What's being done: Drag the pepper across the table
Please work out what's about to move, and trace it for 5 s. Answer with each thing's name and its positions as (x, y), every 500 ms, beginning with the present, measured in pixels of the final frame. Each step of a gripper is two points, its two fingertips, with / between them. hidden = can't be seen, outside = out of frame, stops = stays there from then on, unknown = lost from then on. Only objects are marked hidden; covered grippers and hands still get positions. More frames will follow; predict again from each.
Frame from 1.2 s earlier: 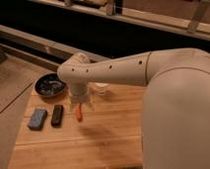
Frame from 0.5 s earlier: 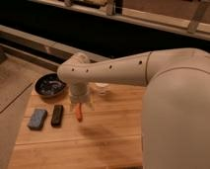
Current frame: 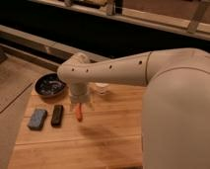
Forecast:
red chili pepper: (79, 112) (79, 112) (79, 112) (79, 112) (79, 112) (79, 112) (79, 111) (80, 109) (81, 107) (79, 101) (63, 86)
robot's right gripper: (73, 112)/(93, 109) (73, 112)/(93, 109) (73, 112)/(93, 109) (73, 109)/(93, 108) (73, 106)/(92, 105) (69, 109)/(88, 107) (71, 111)/(90, 109) (73, 113)/(86, 111) (79, 112)/(80, 112) (80, 101)/(81, 100) (67, 83)/(68, 83)

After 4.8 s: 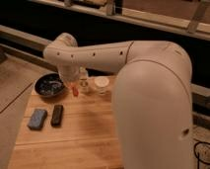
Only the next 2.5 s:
red chili pepper: (73, 88) (47, 83) hidden hidden hidden hidden
robot's right gripper: (74, 88)/(75, 88) (45, 83)/(47, 82) outside outside outside outside

